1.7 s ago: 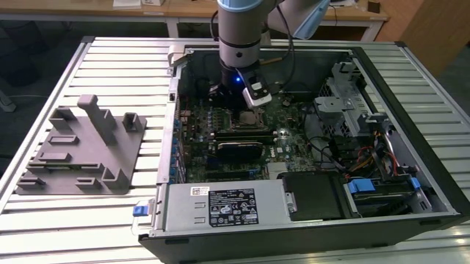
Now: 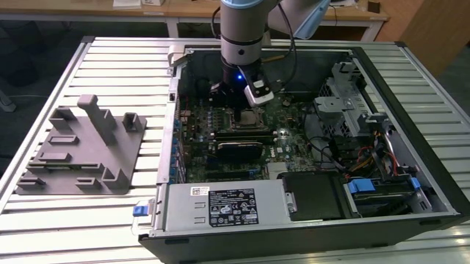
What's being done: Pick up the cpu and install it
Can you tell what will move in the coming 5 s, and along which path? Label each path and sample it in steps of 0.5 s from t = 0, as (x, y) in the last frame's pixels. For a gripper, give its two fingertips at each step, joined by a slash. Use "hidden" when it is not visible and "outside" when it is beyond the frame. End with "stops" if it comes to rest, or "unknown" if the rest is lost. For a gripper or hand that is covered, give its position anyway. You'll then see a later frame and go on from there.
gripper: (237, 117)/(237, 117) (237, 117)/(237, 117) (237, 117)/(236, 117) (236, 118)/(236, 118) (236, 118)/(236, 118) (236, 117)/(236, 117) (236, 115)/(236, 115) (237, 115)/(236, 115) (242, 114)/(241, 114) (246, 114)/(246, 114) (248, 112)/(247, 112)

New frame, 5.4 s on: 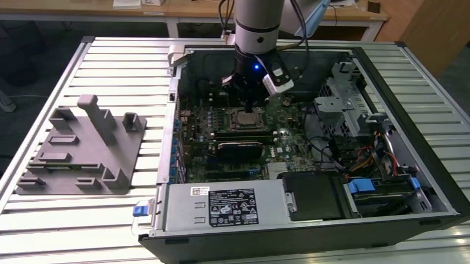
gripper: (248, 110)/(247, 110) (248, 110)/(247, 110) (248, 110)/(247, 110) (247, 110)/(247, 110) (243, 110)/(243, 110) (238, 110)/(238, 110) (232, 110)/(232, 110) (229, 110)/(229, 110) (224, 110)/(224, 110) stops

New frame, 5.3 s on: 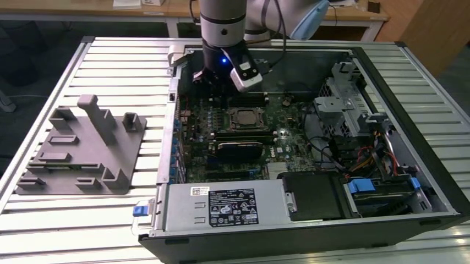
metal CPU socket lever: (224, 100) (224, 100) (224, 100) (224, 100) (224, 100) (224, 100) (225, 99) (227, 99) (231, 98) (238, 100) (243, 102)
gripper: (223, 107)/(223, 107) (224, 104)/(223, 104) (222, 102)/(222, 102) (220, 100)/(220, 100) (219, 96)/(219, 96) (219, 93)/(219, 93) (219, 93)/(219, 93) (222, 93)/(222, 93) (227, 93)/(227, 93) (233, 93)/(233, 93) (233, 93)/(233, 93)

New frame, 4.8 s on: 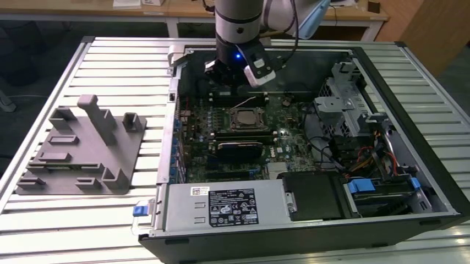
gripper: (233, 93)/(233, 93) (234, 93)/(233, 93) (235, 94)/(235, 94) (236, 95)/(236, 95) (237, 97)/(237, 97) (238, 98)/(238, 98) (239, 99)/(239, 99) (239, 99)/(239, 99) (240, 100)/(240, 100) stops

